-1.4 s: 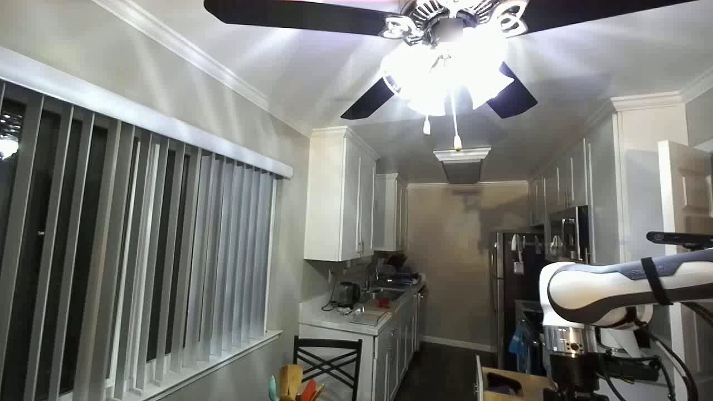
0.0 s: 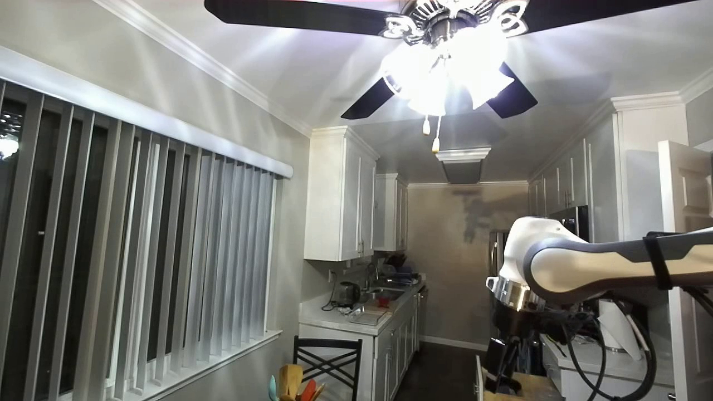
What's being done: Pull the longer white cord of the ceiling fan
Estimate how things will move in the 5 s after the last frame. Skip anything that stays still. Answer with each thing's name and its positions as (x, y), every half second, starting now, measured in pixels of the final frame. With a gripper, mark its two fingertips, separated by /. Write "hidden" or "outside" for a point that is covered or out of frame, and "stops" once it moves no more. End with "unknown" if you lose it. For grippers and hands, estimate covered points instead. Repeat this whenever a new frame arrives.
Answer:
gripper: (507, 376)/(491, 389) (481, 326)/(474, 345) (475, 308)/(467, 327) (468, 296)/(459, 315) (438, 221)/(420, 229) (441, 196)/(416, 197) (452, 172)/(426, 170) (467, 150)/(439, 144) (461, 144)/(433, 139) stops

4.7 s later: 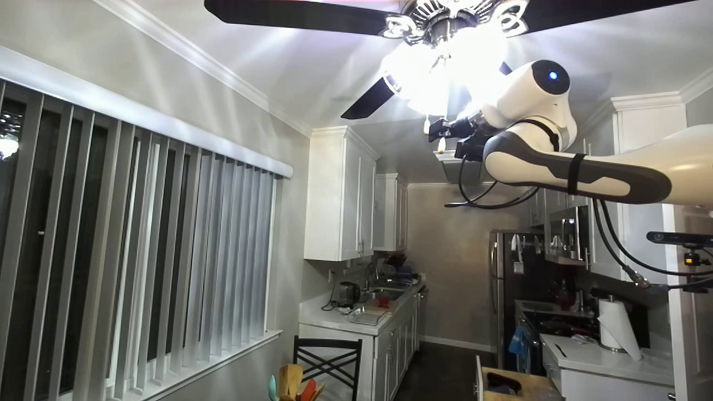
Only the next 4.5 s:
gripper: (460, 144)/(433, 139) (460, 144)/(432, 139) (459, 144)/(432, 139) (461, 146)/(435, 141) (457, 145)/(443, 143) (451, 145)/(449, 144) (447, 147)/(445, 147) (443, 150)/(441, 150) (447, 151)/(435, 149) (458, 164)/(432, 162)

